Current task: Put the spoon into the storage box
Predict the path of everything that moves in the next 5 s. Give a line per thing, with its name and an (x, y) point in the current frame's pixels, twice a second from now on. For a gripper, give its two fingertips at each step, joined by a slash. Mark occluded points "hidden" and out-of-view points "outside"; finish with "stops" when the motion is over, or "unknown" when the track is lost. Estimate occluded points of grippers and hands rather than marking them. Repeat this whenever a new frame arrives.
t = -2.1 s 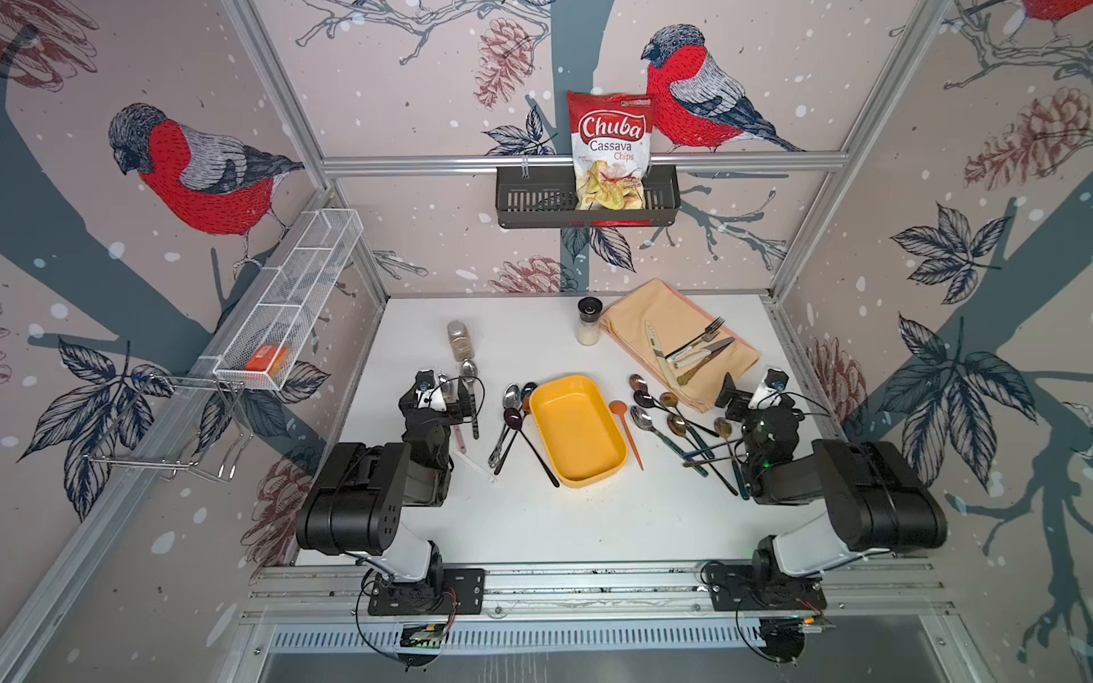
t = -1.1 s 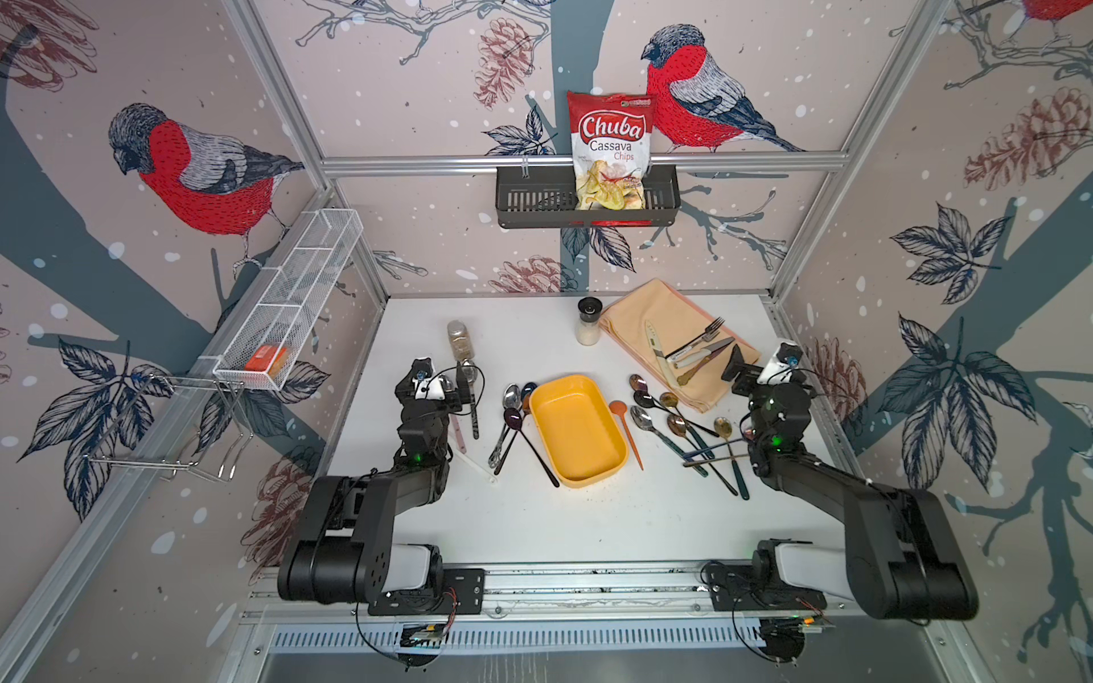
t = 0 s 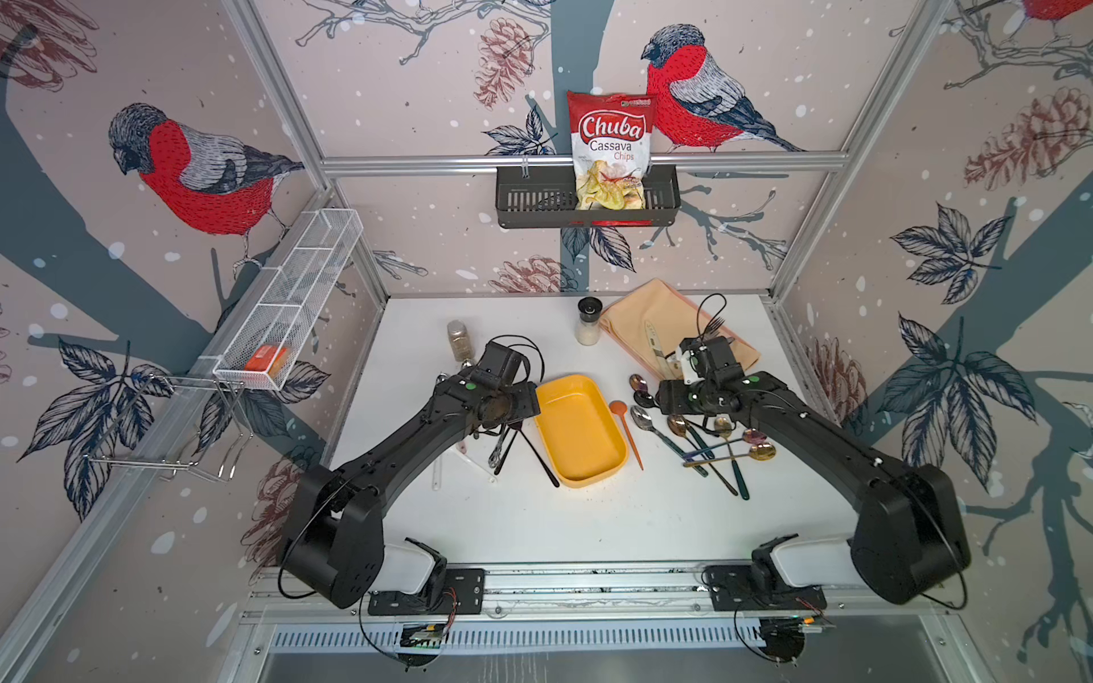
black spoon: (531, 447) (531, 447) (512, 454) (509, 454) stops
robot's left gripper: (506, 411)/(535, 402) (526, 426)/(542, 422) (538, 413)/(540, 413) (532, 402)/(540, 403) (527, 378)/(545, 377) (505, 360)/(526, 359) (506, 365)/(525, 365) (506, 375)/(525, 375) (504, 384)/(522, 384) stops
robot's right gripper: (658, 398)/(689, 397) (647, 412)/(676, 412) (645, 419)/(674, 418) (645, 431)/(672, 428) (650, 439)/(674, 436) (652, 445)/(673, 442) (647, 451)/(664, 448) (648, 451)/(661, 448) (648, 450)/(660, 449) (638, 445)/(659, 443) (646, 453)/(665, 446)

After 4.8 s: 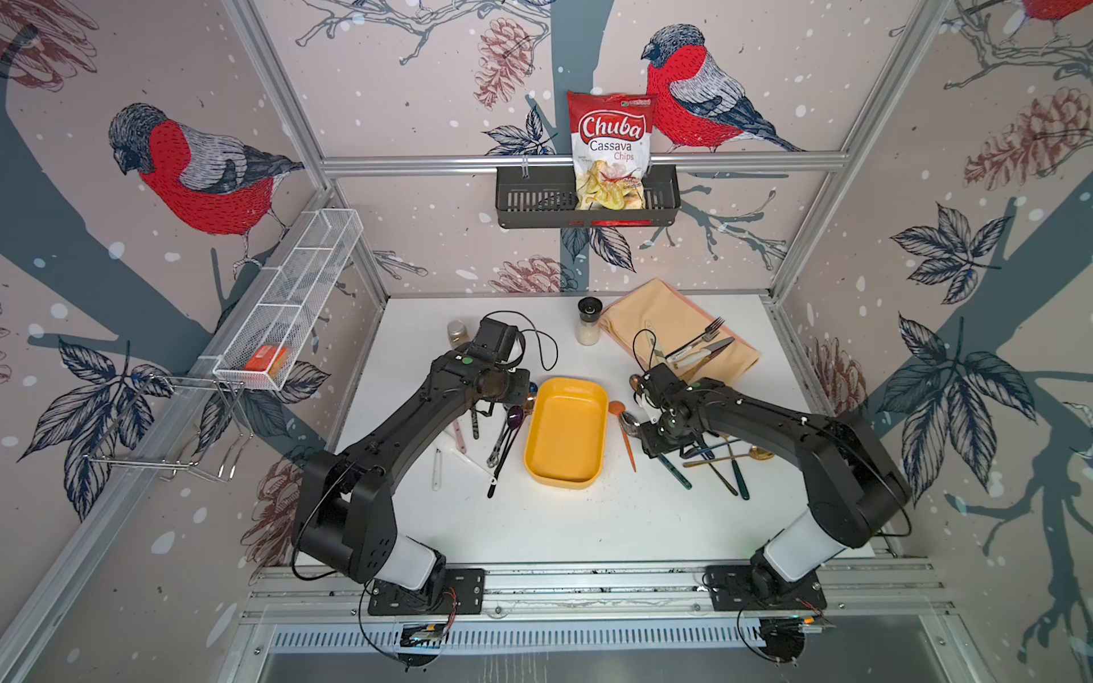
yellow storage box: (567, 432) (567, 432) (567, 432) (567, 432) (572, 433) (584, 426) stops
teal-handled silver spoon: (656, 451) (653, 453) (650, 454) (656, 427) (641, 390) (618, 393) (601, 403) (592, 417) (587, 426) stops
robot's left gripper: (509, 388)/(527, 390) (513, 391)/(530, 393) (518, 402)/(535, 405) (532, 406)/(547, 407) (541, 409)/(550, 407) (544, 409)/(550, 405) (545, 400)/(559, 393) (503, 374)/(526, 366) (457, 405)/(490, 391) (446, 439)/(472, 417) (457, 460)/(475, 440)
robot's right gripper: (644, 450)/(665, 443) (649, 461)/(662, 455) (647, 461)/(651, 459) (654, 431)/(658, 430) (640, 391)/(644, 390) (614, 395)/(618, 394) (603, 404)/(606, 403) (589, 420)/(593, 419) (588, 432)/(592, 431) (580, 436)/(595, 432) (584, 408)/(602, 403)

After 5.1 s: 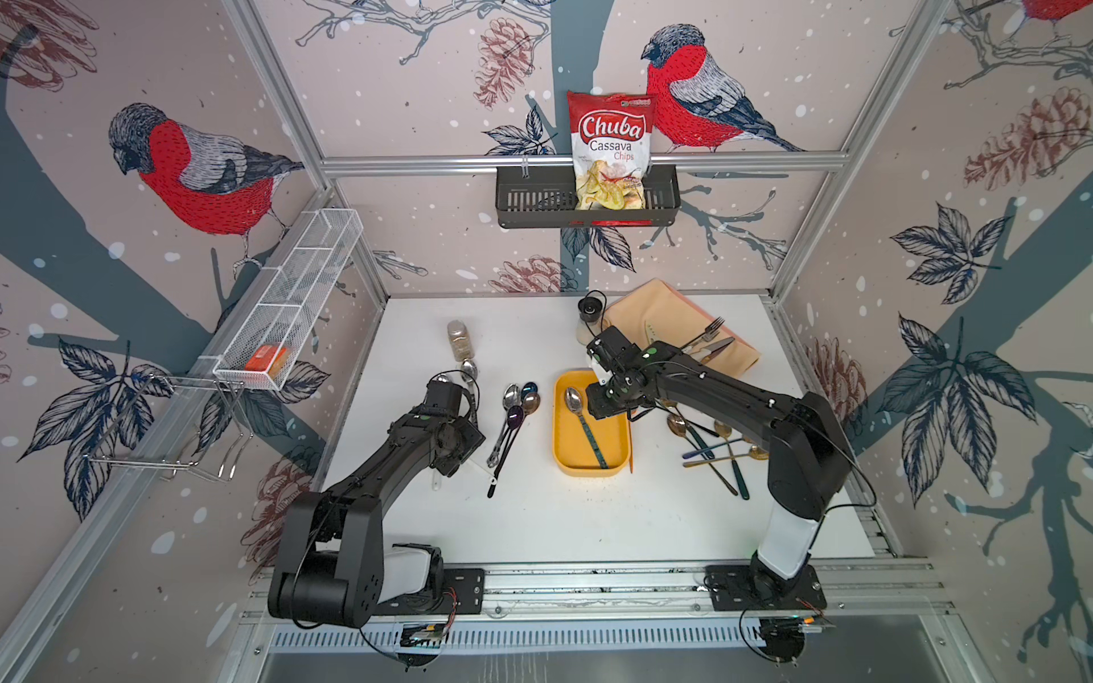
white spoon: (465, 456) (465, 456) (465, 456) (465, 459) (471, 458) (493, 420) (510, 414) (513, 436) (513, 449) stops
silver spoon with patterned handle: (471, 398) (471, 398) (471, 398) (471, 398) (473, 396) (484, 389) (504, 385) (513, 387) stops
robot's left gripper: (458, 461)/(476, 441) (455, 463)/(469, 449) (458, 459)/(464, 454) (460, 457)/(463, 454) (459, 453)/(462, 450) (480, 406)/(484, 404) (513, 400)/(516, 398) (511, 428)/(515, 427) (513, 443)/(516, 443) stops
robot's right gripper: (590, 410)/(608, 405) (607, 414)/(623, 410) (608, 412)/(624, 408) (609, 411)/(625, 407) (608, 409)/(624, 406) (614, 402)/(630, 399) (626, 403)/(642, 401) (624, 408)/(640, 406) stops

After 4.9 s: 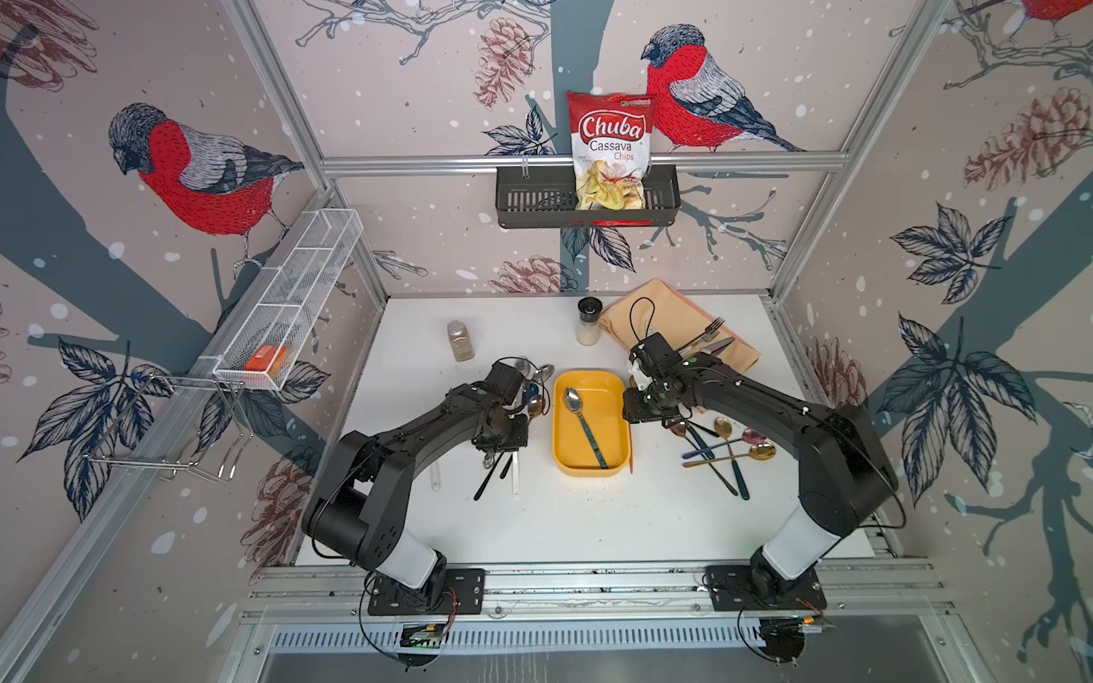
white spoon: (516, 452) (516, 452) (548, 405) (572, 420) (579, 430) stops
robot's left gripper: (513, 445)/(518, 445) (513, 438)/(516, 438) (546, 388)/(549, 387) (575, 408)/(578, 408) (577, 418)/(580, 417) (569, 414)/(582, 412) (471, 414)/(486, 410) (434, 431)/(451, 425) (434, 443)/(450, 437) (424, 447)/(439, 441) (434, 443)/(440, 441)
robot's right gripper: (624, 416)/(642, 414) (624, 413)/(642, 411) (636, 398)/(654, 398) (647, 405)/(666, 406) (648, 410)/(666, 411) (645, 412)/(664, 413) (642, 409)/(661, 410) (639, 410)/(657, 410) (648, 410)/(666, 410) stops

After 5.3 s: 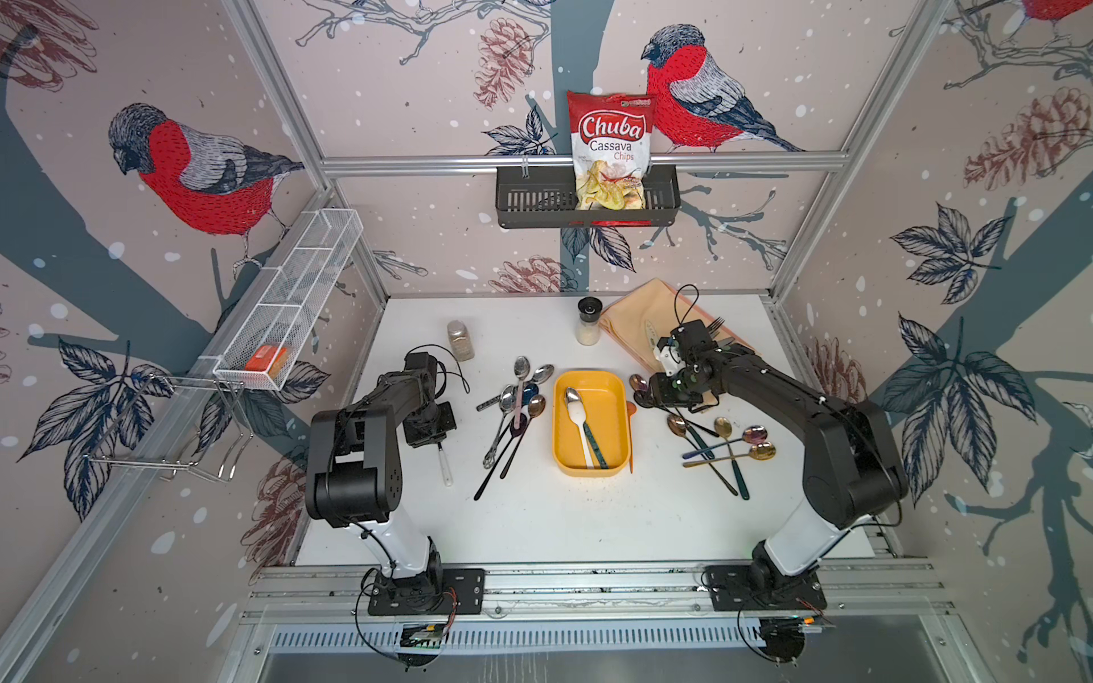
white-handled silver spoon: (439, 446) (455, 422) (487, 395) (555, 388) (577, 410) (579, 420) (581, 430) stops
robot's left gripper: (438, 443)/(439, 442) (439, 428)/(440, 428) (481, 376)/(483, 376) (565, 373)/(567, 373) (578, 399)/(579, 399) (578, 409)/(580, 409) (578, 409)/(587, 407) (547, 368)/(557, 367) (518, 392)/(527, 391) (516, 405)/(525, 404) (517, 408)/(521, 408)

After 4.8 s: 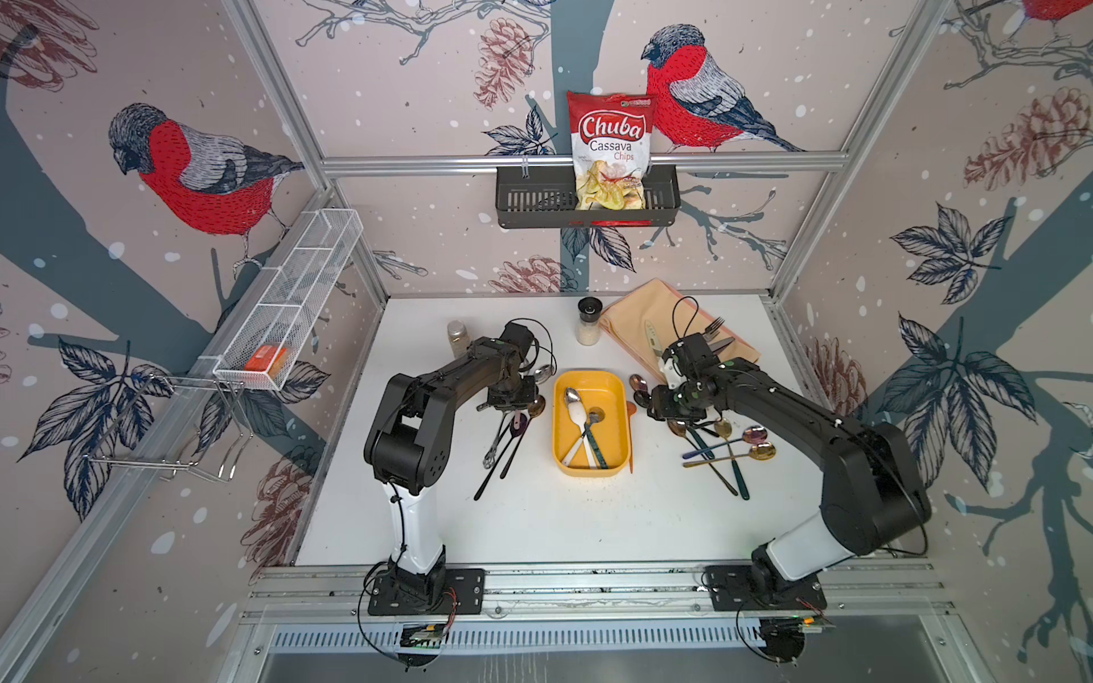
pink-handled silver spoon: (517, 398) (517, 398) (521, 379) (544, 395) (567, 412) (582, 423) stops
robot's left gripper: (516, 407)/(523, 407) (516, 408)/(521, 408) (521, 392)/(526, 392) (559, 415)/(563, 415) (575, 434)/(579, 433) (580, 441)/(585, 440) (579, 438)/(589, 436) (537, 410)/(550, 410) (491, 410)/(505, 410) (490, 419)/(504, 420) (493, 423)/(504, 424)

